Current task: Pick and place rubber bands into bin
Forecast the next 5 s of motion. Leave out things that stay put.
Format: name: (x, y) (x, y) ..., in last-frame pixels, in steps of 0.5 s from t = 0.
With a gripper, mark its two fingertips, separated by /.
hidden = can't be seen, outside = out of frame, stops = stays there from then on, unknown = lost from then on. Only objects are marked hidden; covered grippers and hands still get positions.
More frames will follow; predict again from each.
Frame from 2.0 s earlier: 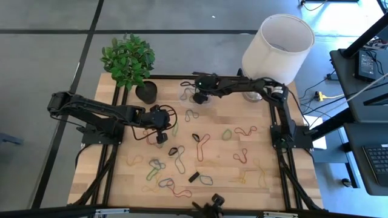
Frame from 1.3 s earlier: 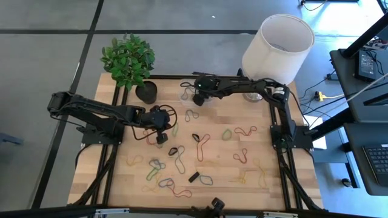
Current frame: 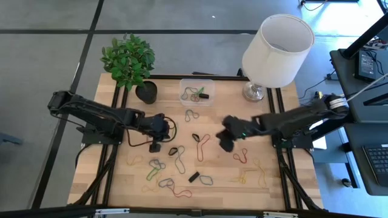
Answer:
robot's left gripper: (170, 138)/(170, 138) (172, 141)/(172, 141) (167, 163)/(167, 164) (161, 161)/(162, 166) (161, 161)/(161, 161) (175, 130)/(175, 130) (194, 84)/(194, 84) (194, 88)/(194, 88) (194, 91)/(194, 94) (196, 87)/(196, 92) (203, 105)/(203, 105)
robot's right gripper: (217, 137)/(217, 136) (242, 150)/(242, 150) (247, 149)/(247, 149) (247, 149)/(247, 149) (247, 149)/(247, 149) (245, 145)/(245, 145) (243, 133)/(243, 133) (242, 126)/(242, 126) (241, 124)/(242, 123) stops

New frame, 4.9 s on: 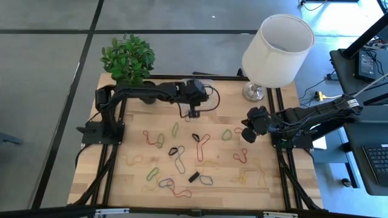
green rubber band: (227, 135) (227, 135) (227, 135) hidden hidden hidden hidden hidden hidden (205, 96) (205, 96)
robot's left gripper: (202, 100)/(202, 101) (199, 124)/(199, 124) (195, 137)/(195, 137) (180, 135)/(180, 135) (166, 128)/(166, 128) (160, 130)/(160, 130) (161, 131)/(161, 131) (161, 131)/(161, 131) (161, 131)/(161, 131) (166, 129)/(166, 129) (164, 141)/(164, 141)
robot's right gripper: (241, 123)/(242, 122) (234, 123)/(235, 121) (225, 132)/(227, 127) (229, 133)/(232, 130) (228, 130)/(228, 130) (204, 104)/(204, 104) (203, 91)/(203, 91) (209, 96)/(210, 94) (210, 98)/(214, 94) (208, 96)/(209, 94) (225, 131)/(225, 131)

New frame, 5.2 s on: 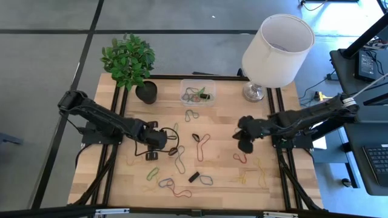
robot's left gripper: (159, 143)/(159, 145) (154, 142)/(154, 146) (153, 145)/(153, 146) (154, 145)/(154, 146) (172, 134)/(172, 135) (197, 101)/(197, 101) (196, 86)/(196, 86) (191, 86)/(192, 89) (191, 89)/(192, 92) (201, 118)/(201, 118) (196, 141)/(196, 141)
robot's right gripper: (233, 138)/(233, 138) (238, 145)/(238, 145) (239, 149)/(239, 149) (239, 147)/(239, 147) (239, 147)/(239, 146) (240, 146)/(240, 146) (238, 137)/(238, 136) (236, 131)/(236, 131) (236, 131)/(236, 130) (236, 137)/(236, 137) (235, 143)/(235, 143)

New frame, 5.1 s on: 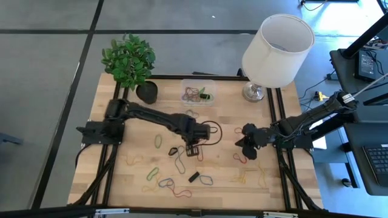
robot's left gripper: (194, 140)/(194, 140) (171, 138)/(171, 138) (159, 140)/(159, 140) (157, 141)/(157, 141) (158, 140)/(158, 140) (159, 131)/(159, 131) (161, 120)/(161, 120) (161, 119)/(161, 119) (161, 126)/(161, 126) (161, 135)/(161, 135) (166, 139)/(166, 139)
robot's right gripper: (235, 145)/(235, 145) (221, 140)/(221, 140) (196, 134)/(196, 133) (195, 136)/(198, 134) (196, 136)/(197, 136) (193, 96)/(193, 96) (204, 89)/(205, 88) (203, 89)/(205, 87) (202, 96)/(202, 96) (207, 129)/(207, 128) (220, 140)/(220, 140)

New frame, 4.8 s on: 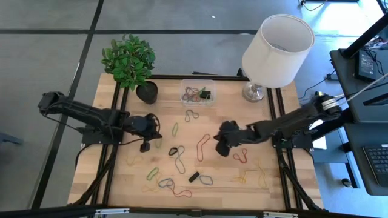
red rubber band: (202, 147) (202, 147) (202, 147) (202, 147) hidden hidden hidden hidden (192, 95) stops
robot's left gripper: (162, 137)/(162, 137) (184, 141)/(184, 141) (204, 139)/(206, 143) (200, 138)/(203, 145) (197, 143)/(197, 143) (199, 119)/(199, 119) (197, 85)/(197, 85) (194, 89)/(194, 89) (192, 89)/(193, 93) (204, 108)/(204, 108) (199, 144)/(199, 144)
robot's right gripper: (214, 138)/(214, 138) (230, 142)/(230, 142) (238, 145)/(238, 144) (239, 146)/(239, 146) (239, 146)/(239, 146) (239, 145)/(239, 145) (237, 138)/(237, 138) (237, 134)/(237, 134) (237, 134)/(237, 134) (237, 135)/(237, 134) (241, 142)/(241, 142)

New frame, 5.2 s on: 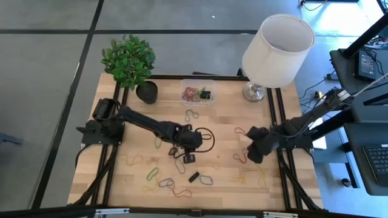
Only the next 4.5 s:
robot's left gripper: (196, 147)/(196, 147) (183, 146)/(183, 146) (170, 147)/(170, 147) (168, 149)/(168, 149) (169, 145)/(169, 145) (170, 142)/(170, 142) stops
robot's right gripper: (248, 150)/(248, 150) (261, 168)/(263, 166) (260, 172)/(264, 169) (256, 170)/(256, 170) (236, 147)/(236, 147) (230, 138)/(230, 138) (252, 164)/(255, 162) (247, 169)/(252, 166) (252, 165)/(257, 163) (254, 162)/(254, 162)

